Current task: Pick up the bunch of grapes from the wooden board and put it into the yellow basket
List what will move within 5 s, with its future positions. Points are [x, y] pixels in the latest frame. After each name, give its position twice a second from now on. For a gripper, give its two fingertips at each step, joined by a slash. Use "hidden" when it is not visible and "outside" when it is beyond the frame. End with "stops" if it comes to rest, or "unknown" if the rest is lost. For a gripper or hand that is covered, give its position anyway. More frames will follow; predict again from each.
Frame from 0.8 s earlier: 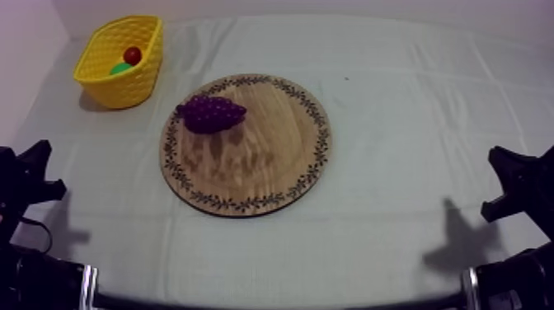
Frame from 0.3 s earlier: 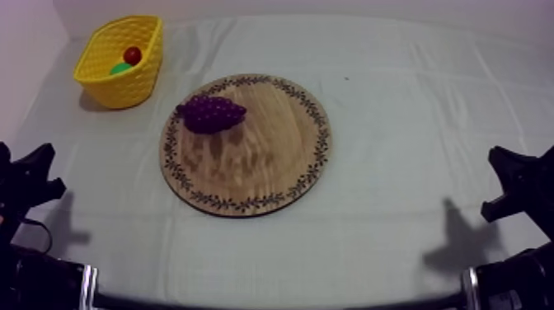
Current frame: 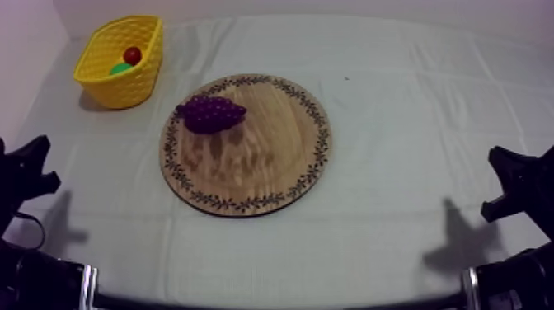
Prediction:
purple bunch of grapes: [211, 114] [211, 114] [211, 114] [211, 114] [211, 114] [211, 114] [211, 114] [204, 111] [166, 94] [129, 76] [112, 35]
robot's left gripper: [49, 143]/[49, 143] [30, 73]/[30, 73] outside [189, 48]/[189, 48] [190, 76]/[199, 84] [170, 76]/[205, 112] [192, 88]/[214, 129] [208, 100]/[227, 133] [191, 98]/[209, 123] [124, 74]/[156, 84] [104, 34]/[135, 27]

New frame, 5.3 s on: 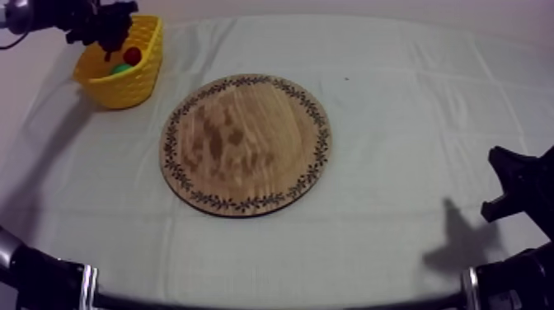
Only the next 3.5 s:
purple bunch of grapes: [113, 33] [119, 55] [127, 56] stops
robot's left gripper: [109, 36]/[138, 28] [112, 58]/[145, 52] [87, 41]/[120, 29] [62, 29]/[69, 24] [33, 71]/[33, 71] [14, 107]/[14, 107] [41, 147]/[41, 147] [43, 147]/[43, 147]

